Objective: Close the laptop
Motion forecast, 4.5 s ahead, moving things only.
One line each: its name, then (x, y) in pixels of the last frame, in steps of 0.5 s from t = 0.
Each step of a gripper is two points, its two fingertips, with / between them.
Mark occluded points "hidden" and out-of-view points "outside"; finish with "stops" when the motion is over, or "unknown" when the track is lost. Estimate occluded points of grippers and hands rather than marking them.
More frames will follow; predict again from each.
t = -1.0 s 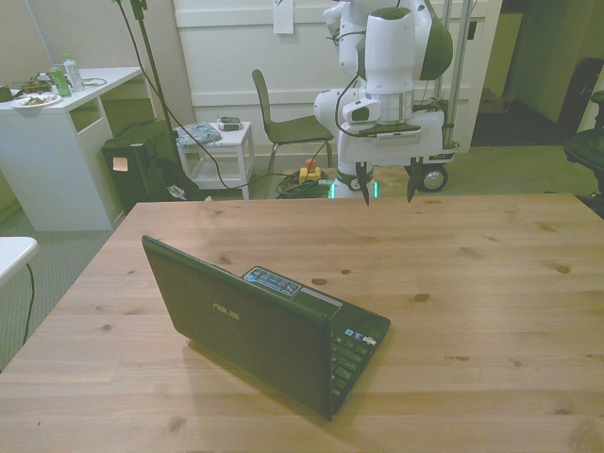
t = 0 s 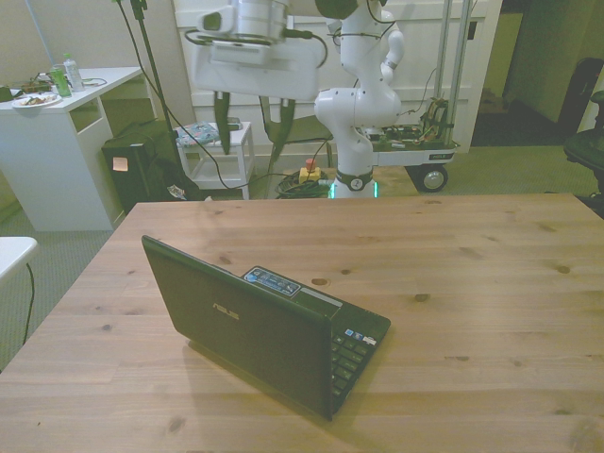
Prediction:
black ASUS laptop: (266, 327) (266, 327) (266, 327) (266, 327) (266, 327) (266, 327) (268, 324) (275, 318) (281, 314) (284, 316)
robot gripper: (227, 155)/(272, 162) (138, 164)/(186, 176) (89, 186)/(139, 204) (94, 208)/(136, 226) (116, 227)/(145, 238) (138, 245)/(154, 251) (185, 267)/(194, 269) (274, 285)/(282, 286) (326, 282)/(332, 283) (301, 273)/(307, 275)

